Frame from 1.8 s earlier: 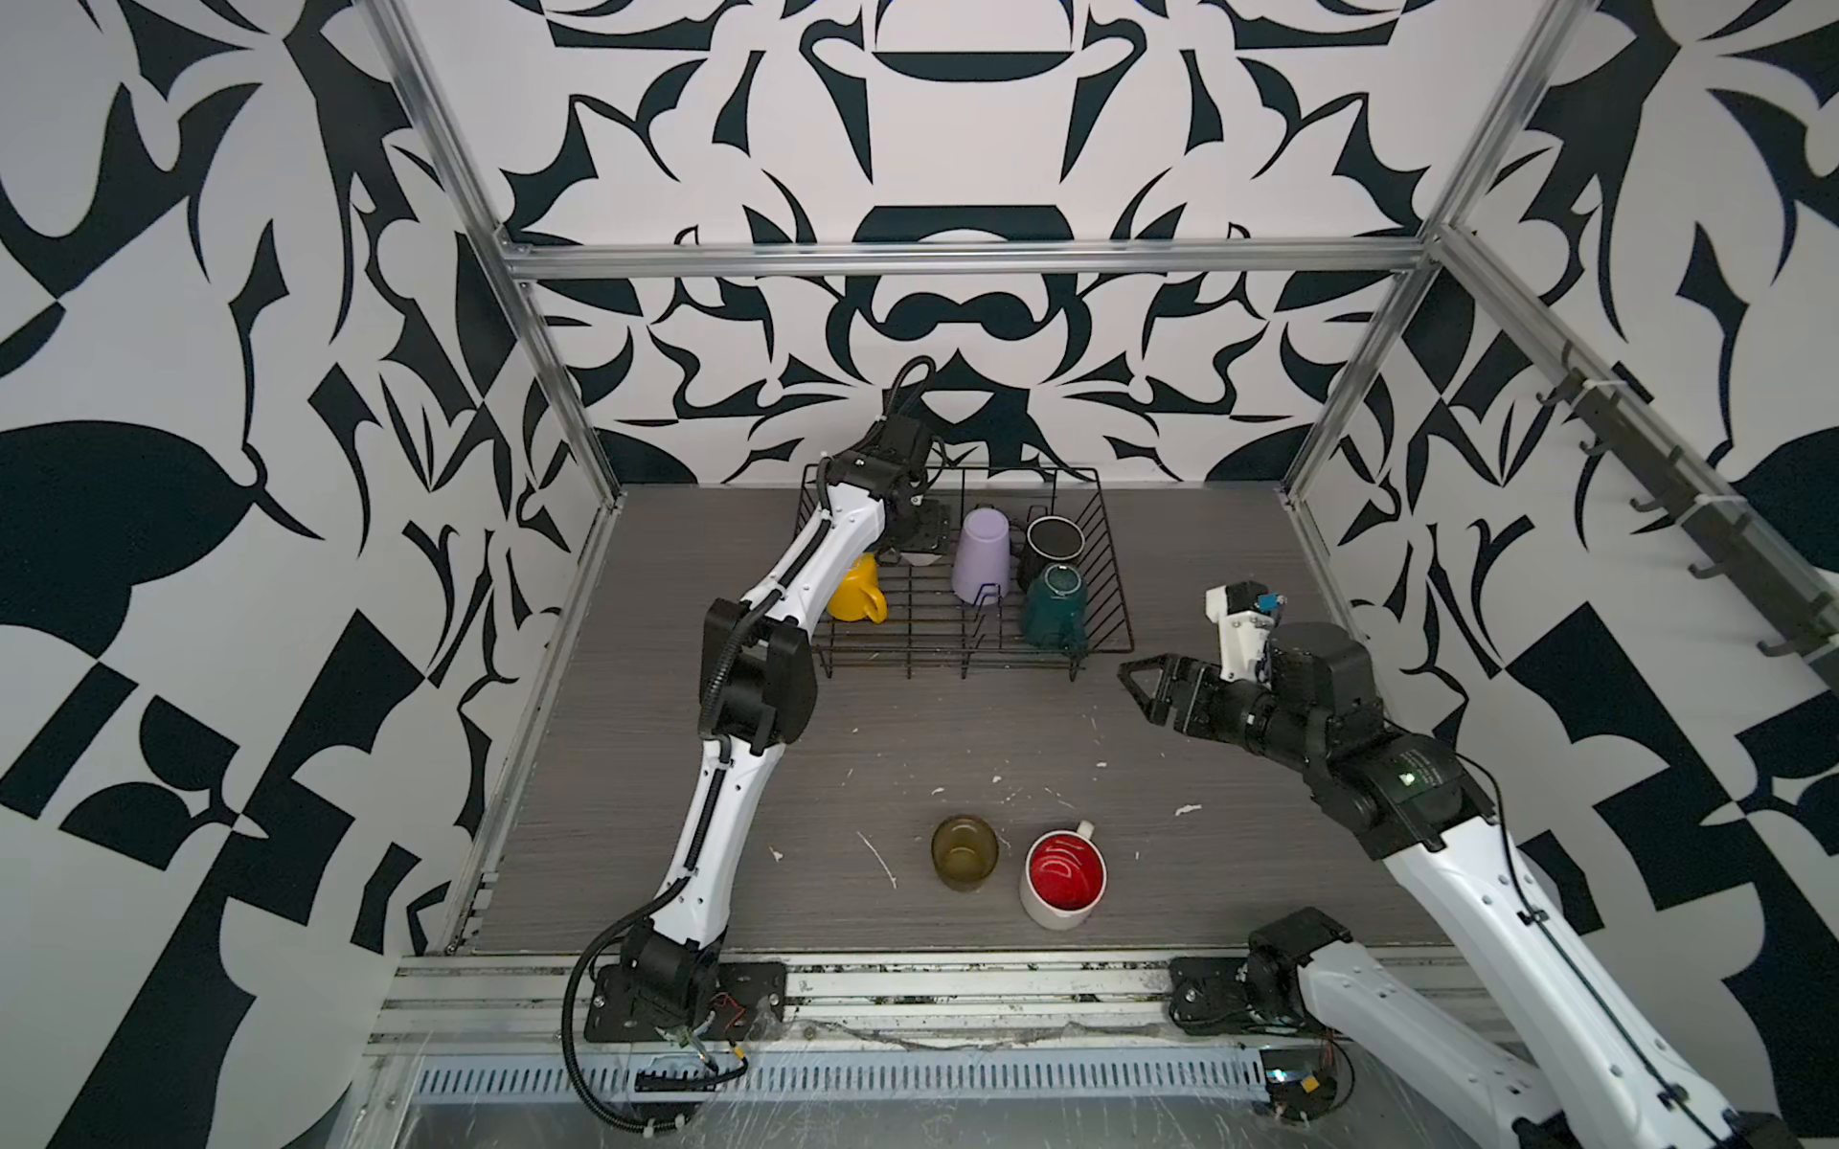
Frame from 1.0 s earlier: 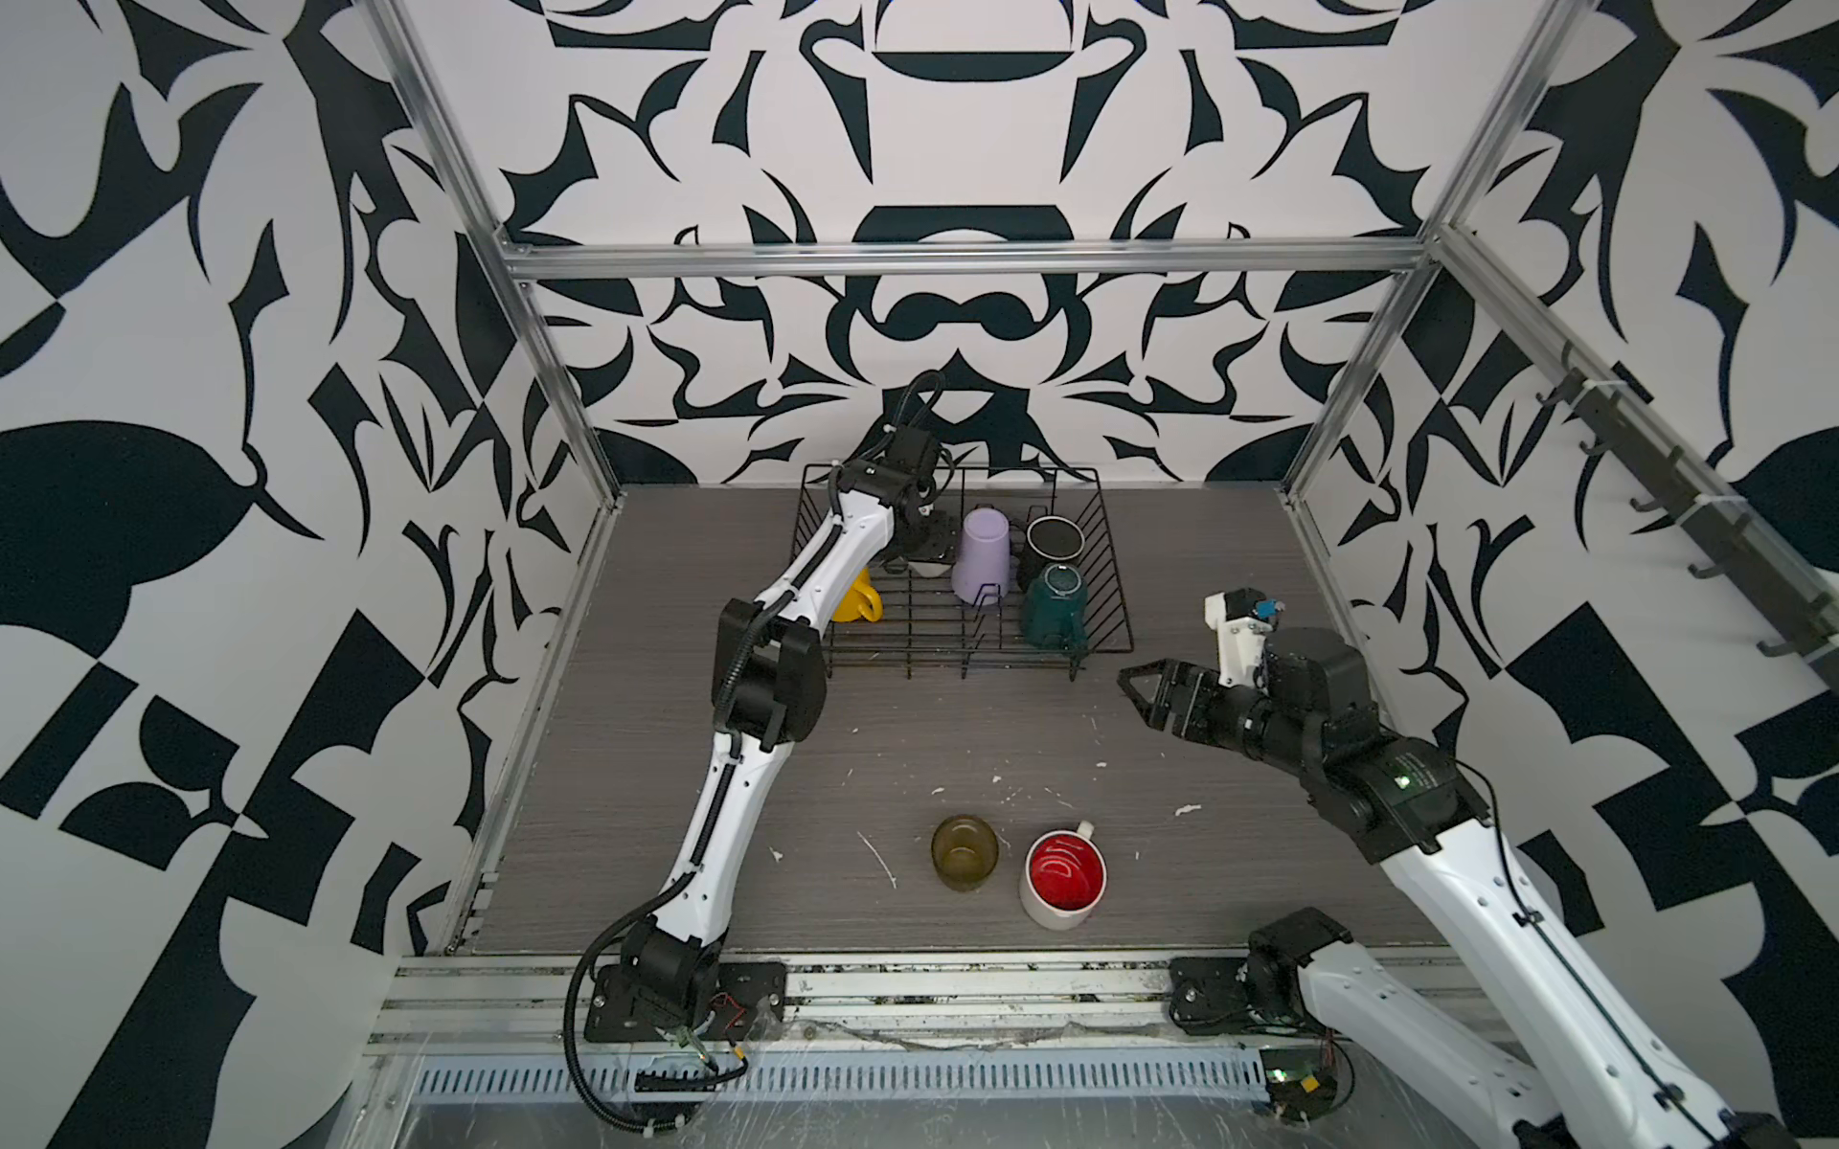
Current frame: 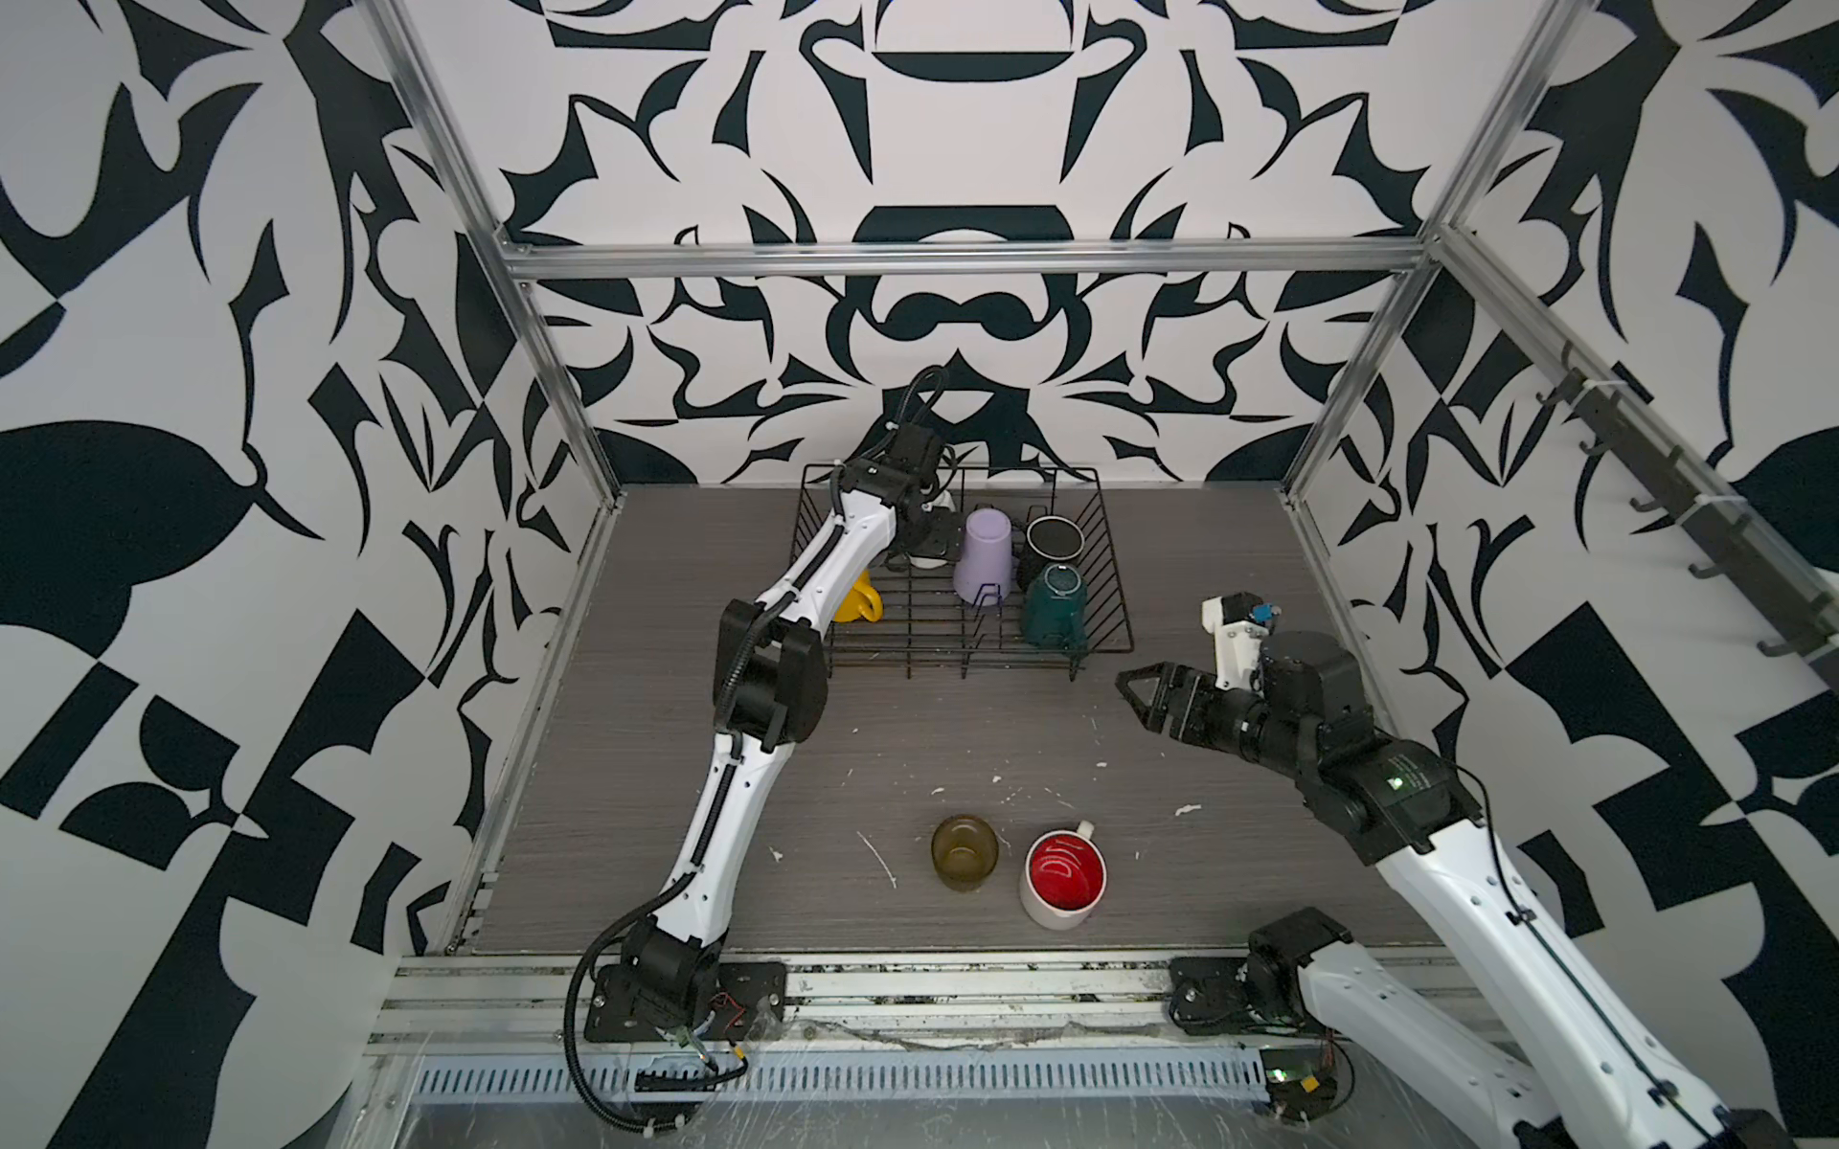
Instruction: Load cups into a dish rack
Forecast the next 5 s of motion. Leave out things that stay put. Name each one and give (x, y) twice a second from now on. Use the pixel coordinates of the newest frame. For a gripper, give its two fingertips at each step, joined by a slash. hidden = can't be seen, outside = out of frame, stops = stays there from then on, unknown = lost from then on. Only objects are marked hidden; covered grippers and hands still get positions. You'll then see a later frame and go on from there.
white mug with red interior: (1063, 876) (1063, 876) (1063, 876) (1063, 876) (1063, 876) (1061, 876) (1063, 873) (1089, 822) (1071, 693) (1008, 613) (973, 591)
robot's left gripper: (893, 541)/(951, 547) (877, 520)/(941, 523) (838, 475)/(912, 469) (801, 513)/(876, 514) (784, 520)/(861, 533) (777, 537)/(854, 551) (768, 537)/(846, 551) (752, 540)/(832, 550) (810, 552)/(873, 558) (883, 562)/(912, 574) (903, 570)/(923, 583)
robot's right gripper: (1119, 679)/(1164, 692) (1119, 698)/(1162, 707) (1097, 736)/(1141, 737) (1092, 786)/(1135, 779) (1092, 841)/(1133, 830) (1080, 870)/(1120, 860) (1085, 863)/(1094, 861) (1119, 835)/(1123, 835) (1109, 701)/(1112, 701) (1022, 604)/(1024, 605) (998, 590)/(999, 591)

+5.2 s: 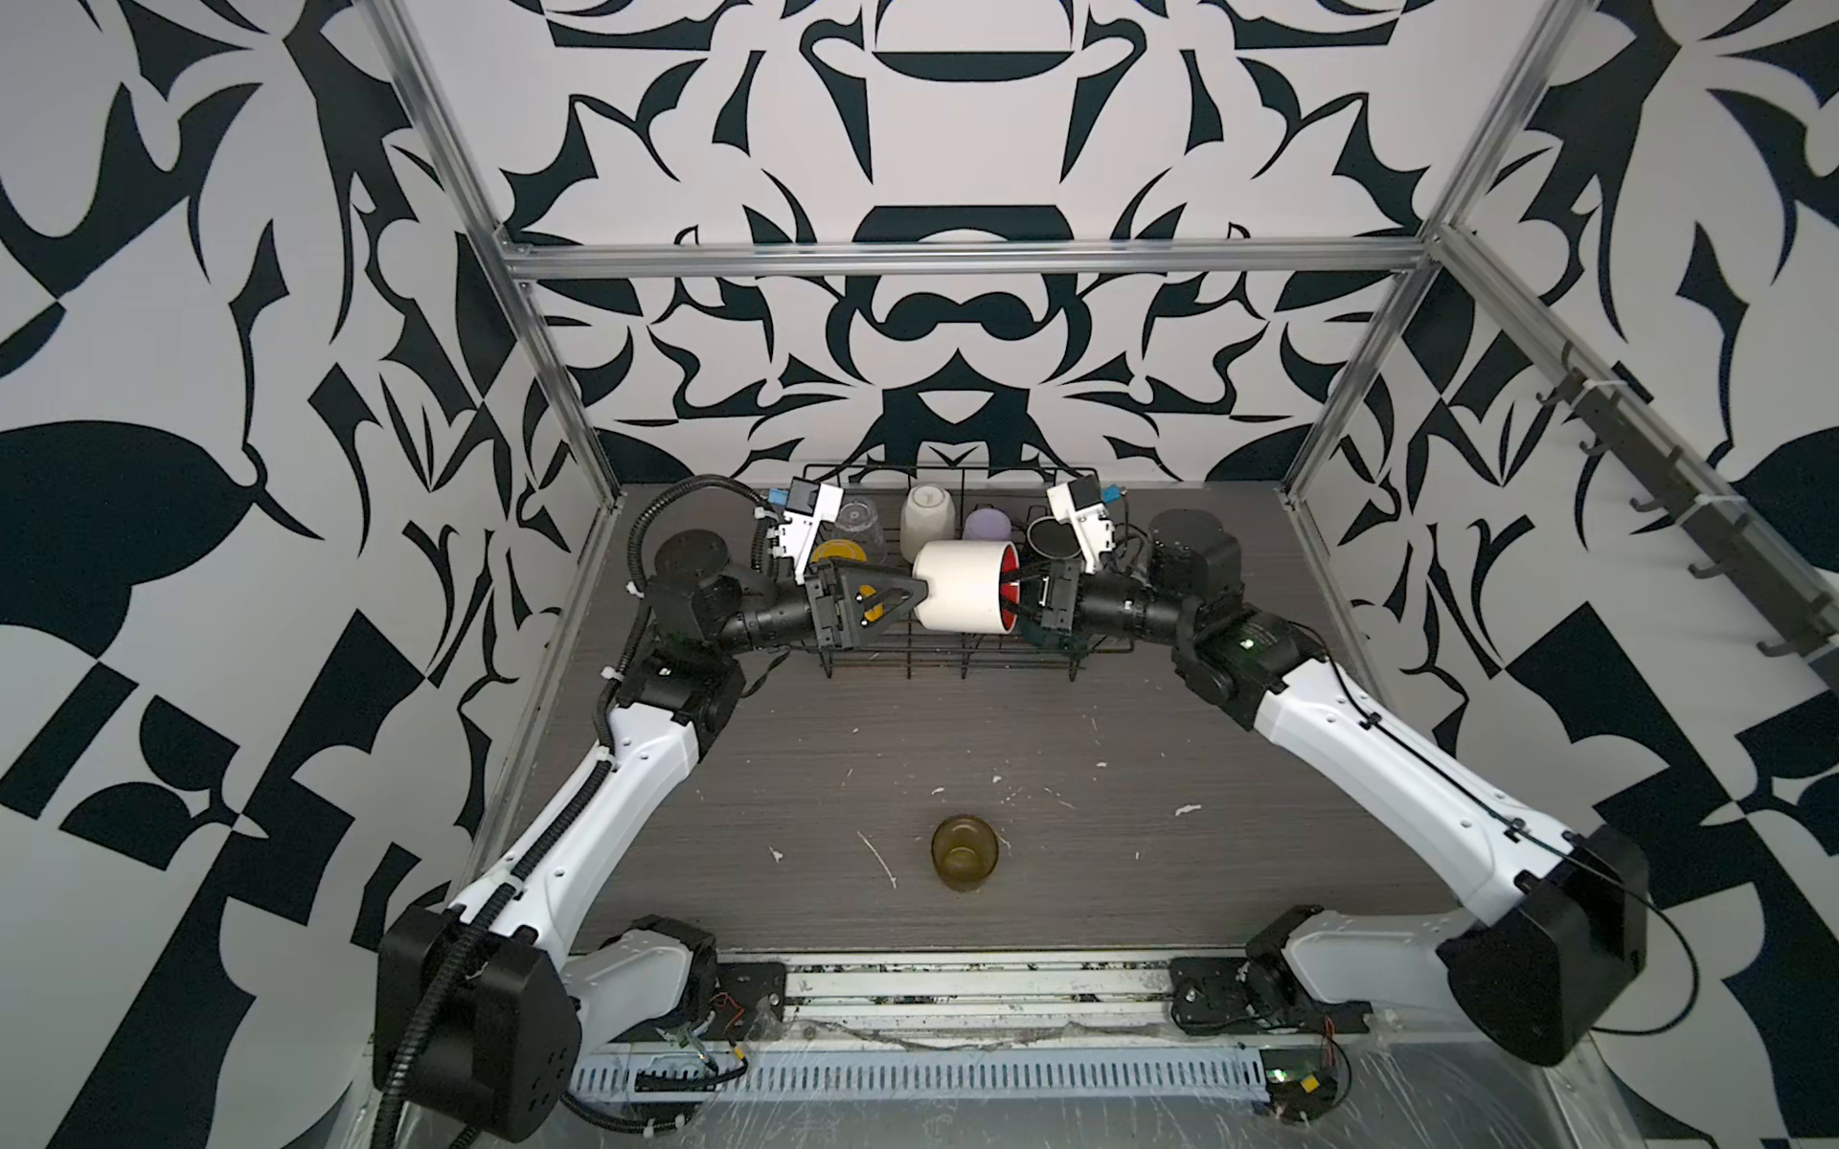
white mug with red interior: (965, 586) (934, 602) (932, 587) (934, 581) (947, 575) (952, 574) (946, 597) (934, 595) (938, 608) (941, 620) (932, 630)
robot's left gripper: (907, 573)/(925, 585) (917, 577)/(930, 592) (919, 572)/(932, 587) (922, 570)/(934, 588) (955, 614)/(951, 641) (960, 605)/(954, 633) (959, 592)/(954, 624) (945, 587)/(954, 630) (920, 583)/(947, 657) stops
robot's right gripper: (983, 589)/(984, 590) (951, 603)/(952, 603) (944, 594)/(945, 595) (946, 591)/(948, 591) (969, 572)/(970, 572) (967, 584)/(968, 584) (962, 597)/(963, 597) (950, 600)/(951, 601) (954, 622)/(954, 623) (959, 635)/(960, 636) (947, 648)/(949, 650)

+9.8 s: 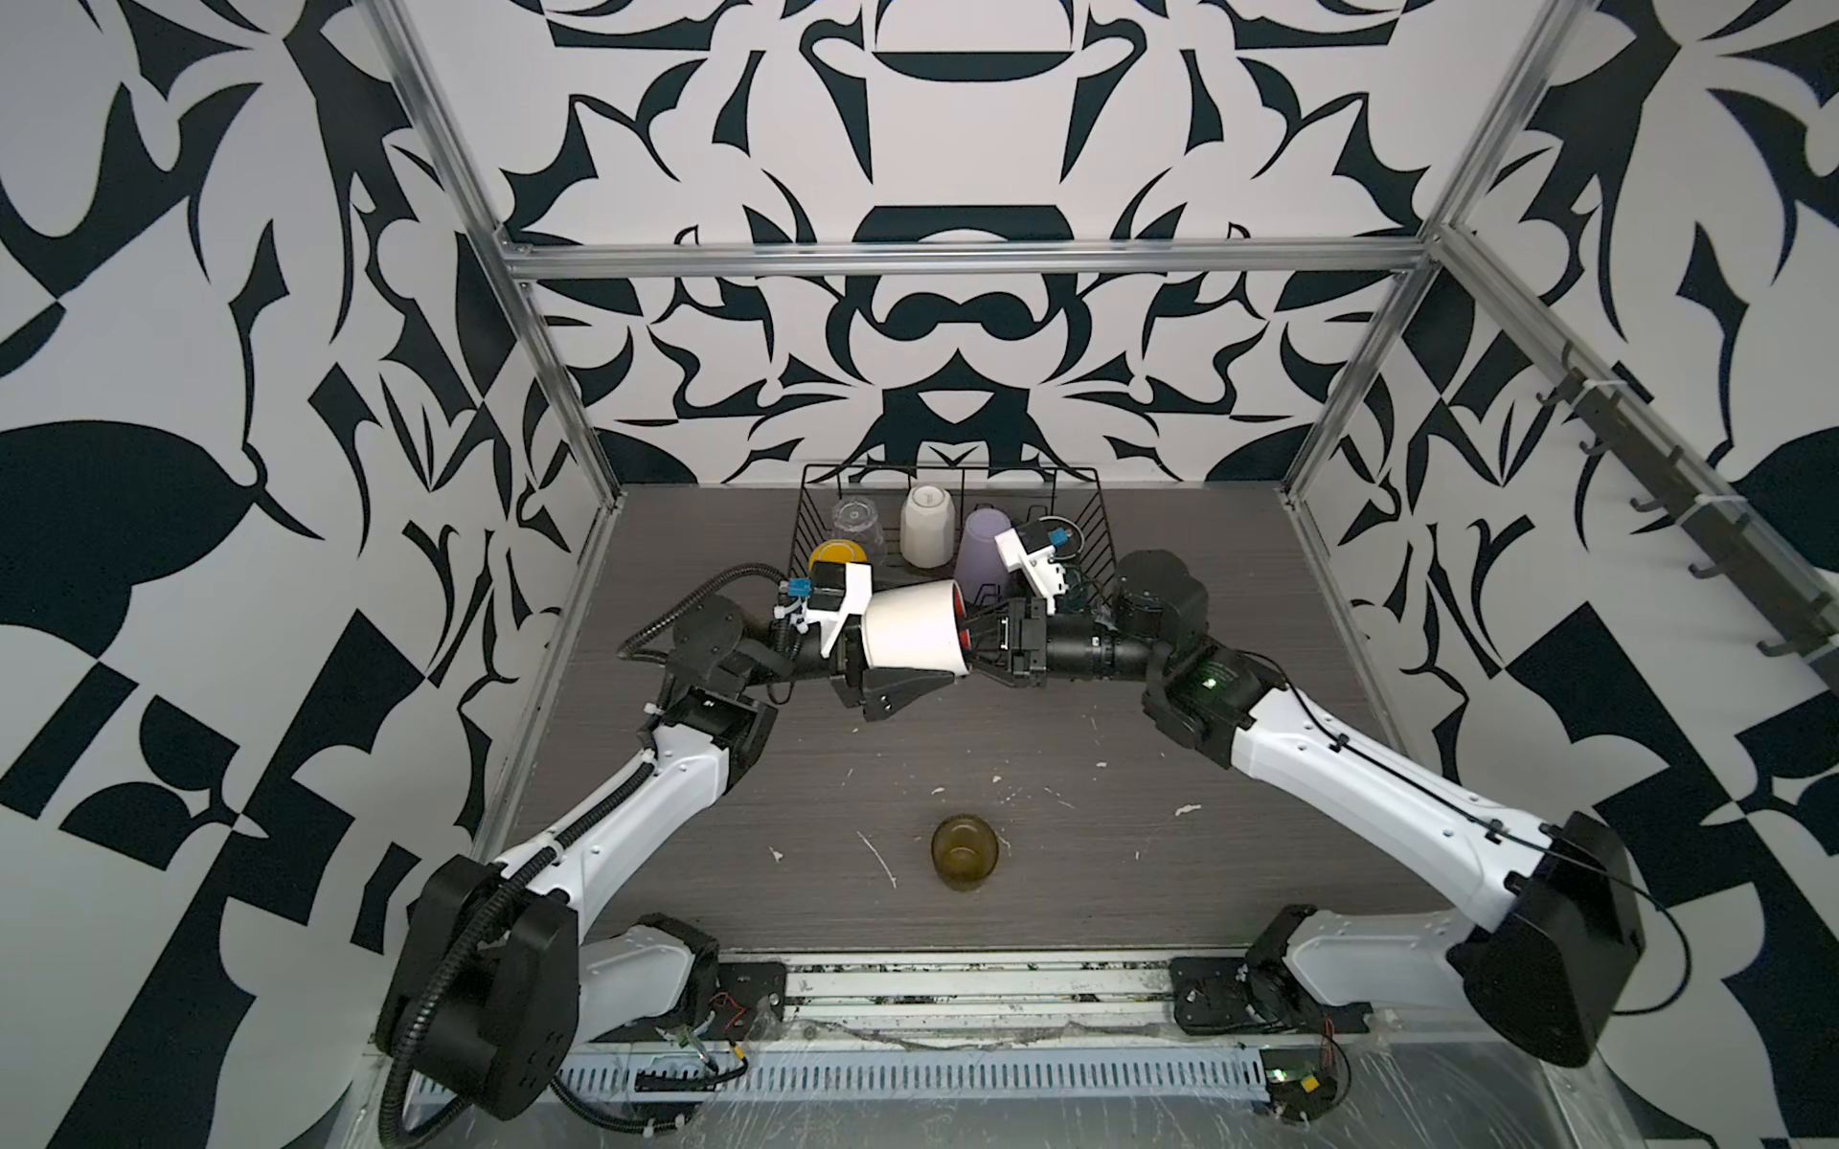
white mug with red interior: (914, 629) (917, 612) (919, 536) (915, 528) (909, 538) (910, 548) (914, 565) (917, 585) (917, 598) stops
robot's left gripper: (942, 584)/(952, 664) (935, 570)/(954, 641) (916, 506)/(959, 545) (894, 520)/(946, 537) (895, 534)/(948, 542) (896, 541)/(950, 547) (898, 567)/(952, 571) (902, 588)/(955, 591) (902, 604)/(955, 607) stops
robot's right gripper: (935, 644)/(940, 651) (958, 633)/(966, 641) (1015, 630)/(1031, 641) (1031, 633)/(1068, 650) (1042, 643)/(1082, 658) (1047, 657)/(1088, 671) stops

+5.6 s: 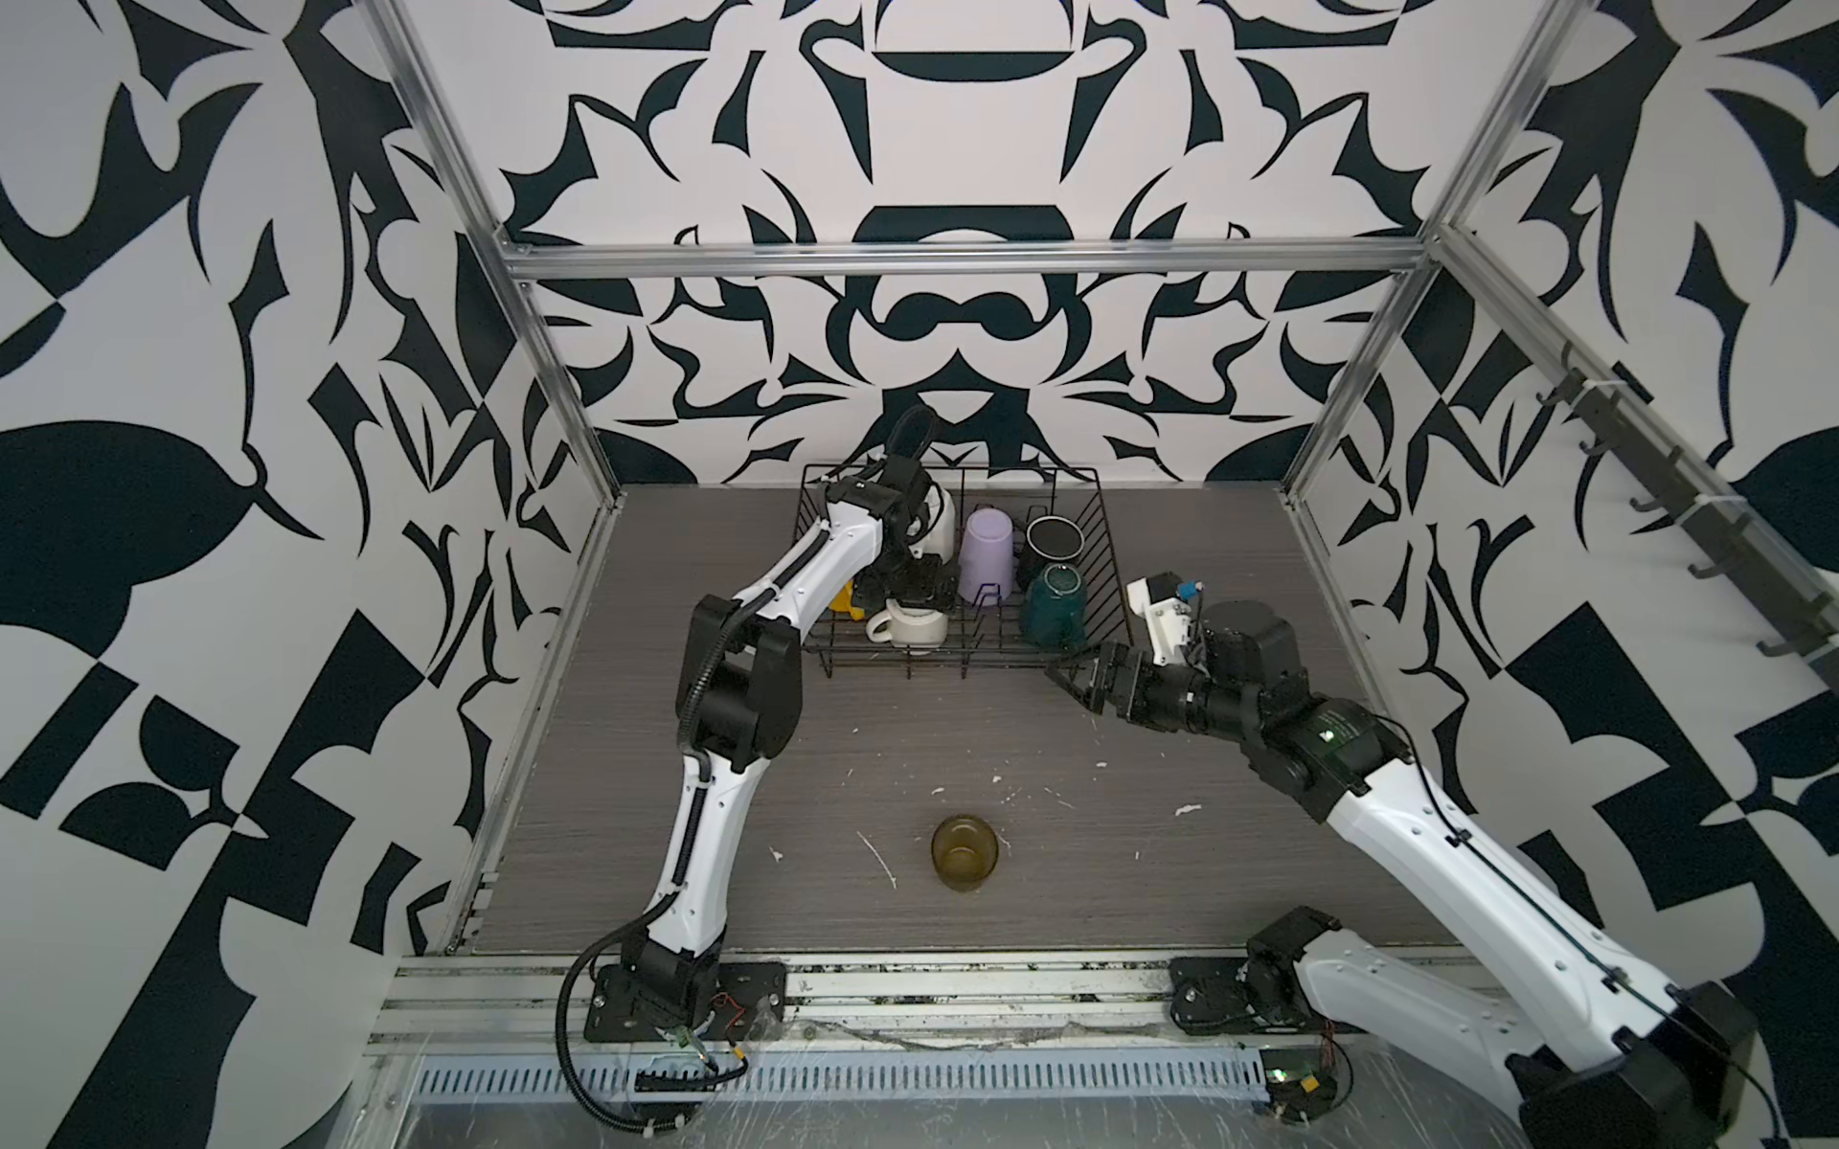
olive glass tumbler: (963, 850) (963, 850) (963, 850) (966, 849) (970, 848) (1017, 730) (1066, 623) (1049, 615) (1014, 632) (1012, 628) (1022, 610)
robot's left gripper: (890, 605)/(951, 609) (858, 525)/(928, 530) (799, 508)/(875, 510) (764, 521)/(844, 518) (738, 526)/(820, 520) (742, 529)/(822, 523) (826, 529)/(893, 548) (907, 569)/(949, 629) (940, 577)/(970, 649) (941, 579)/(965, 654) (958, 596)/(972, 678)
robot's right gripper: (1049, 669)/(1089, 683) (1052, 686)/(1095, 692) (994, 801)/(1038, 781) (978, 848)/(1012, 832) (993, 844)/(996, 842) (1029, 730)/(1032, 730) (1076, 629)/(1078, 630) (1053, 621)/(1054, 622) (1016, 638)/(1017, 638) (1005, 641)/(1006, 642) (1043, 595)/(1044, 596)

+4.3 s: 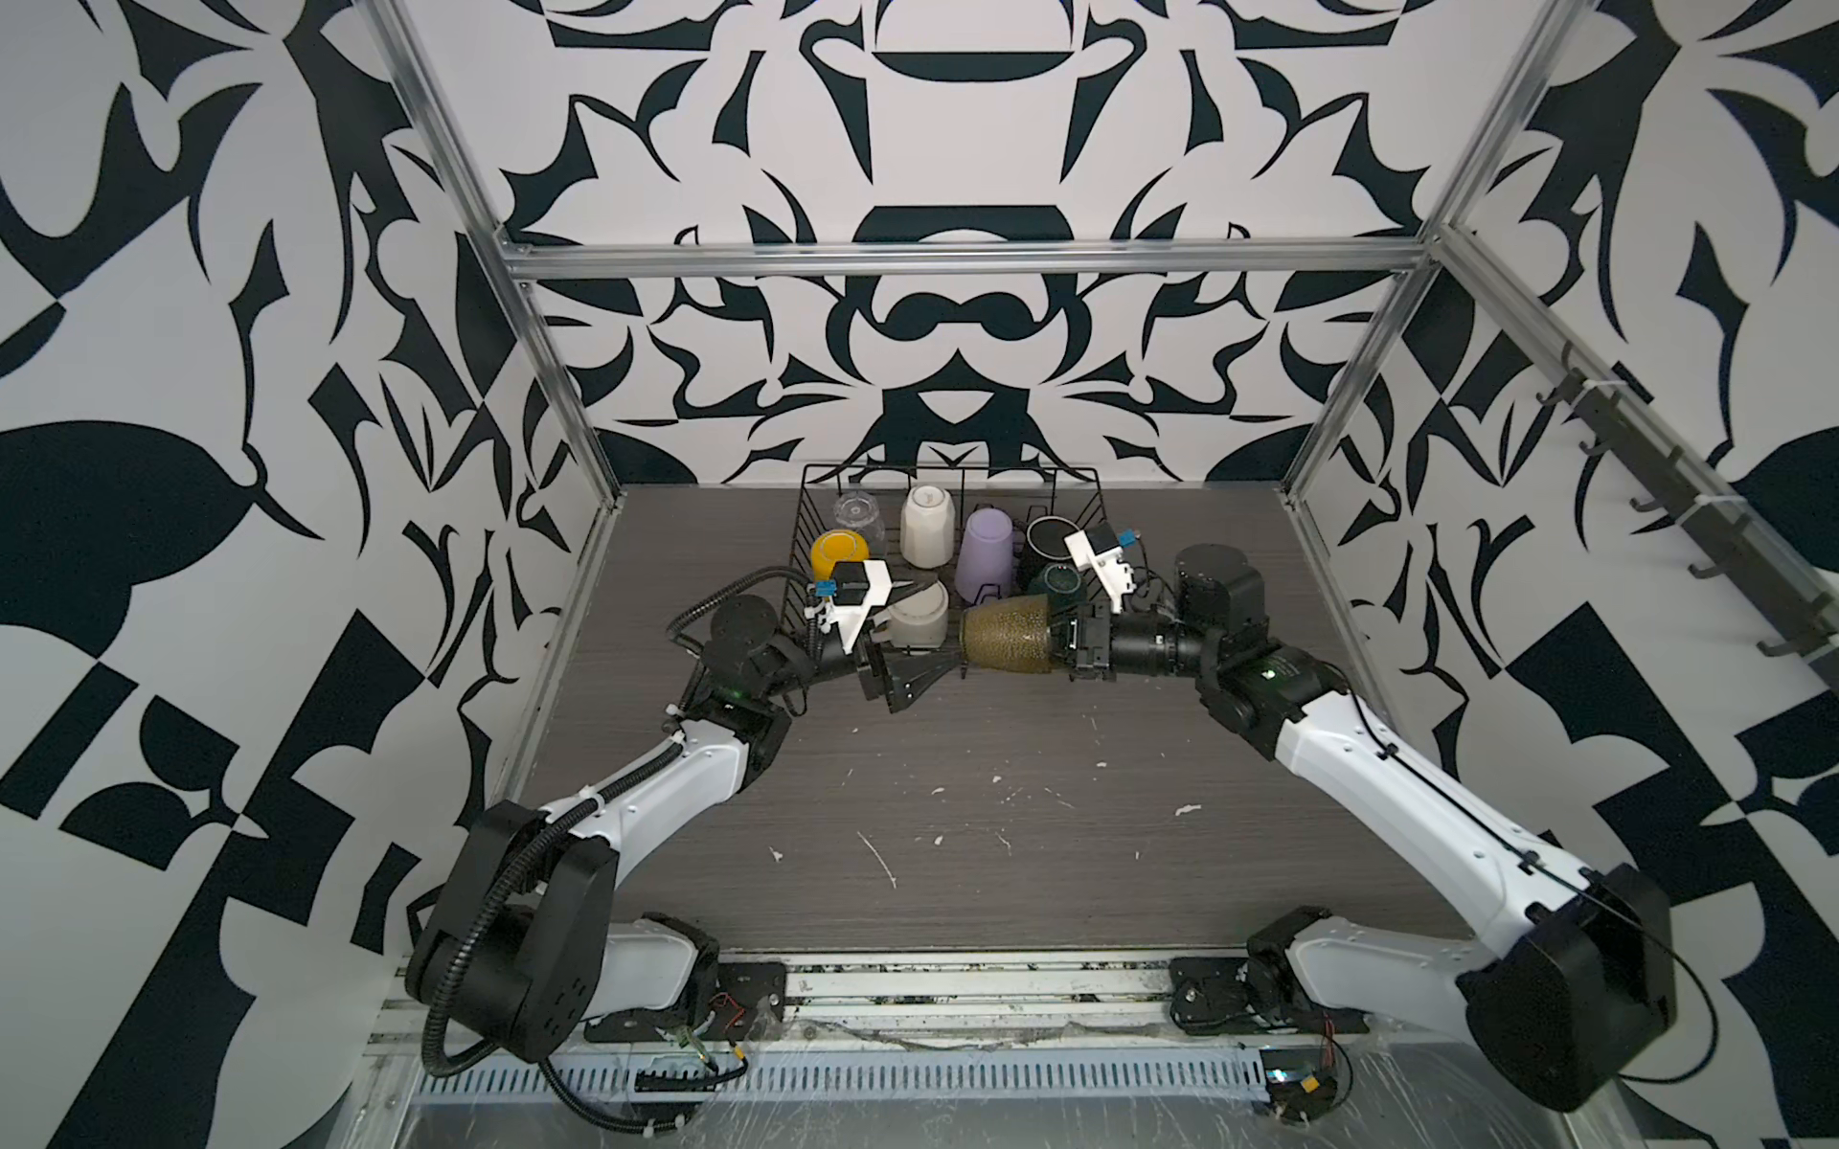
olive glass tumbler: (1009, 635) (1018, 617) (1017, 608) (987, 620) (966, 625) (945, 629) (947, 629) (953, 619) (965, 568) (977, 525) (975, 551)
robot's left gripper: (939, 579)/(966, 653) (954, 591)/(971, 671) (958, 594)/(972, 677) (961, 588)/(974, 672) (965, 592)/(974, 670) (968, 598)/(974, 658) (970, 600)/(975, 659) (972, 592)/(978, 650) (961, 526)/(988, 566) (961, 531)/(999, 536) (954, 567)/(999, 572)
robot's right gripper: (1008, 641)/(1009, 641) (1032, 613)/(1033, 614) (1017, 613)/(1018, 614) (979, 635)/(979, 636) (953, 640)/(954, 641) (949, 637)/(949, 638) (949, 640)/(950, 640) (962, 634)/(968, 640) (1078, 623)/(1111, 634) (1098, 643)/(1149, 653) (1102, 654)/(1156, 662)

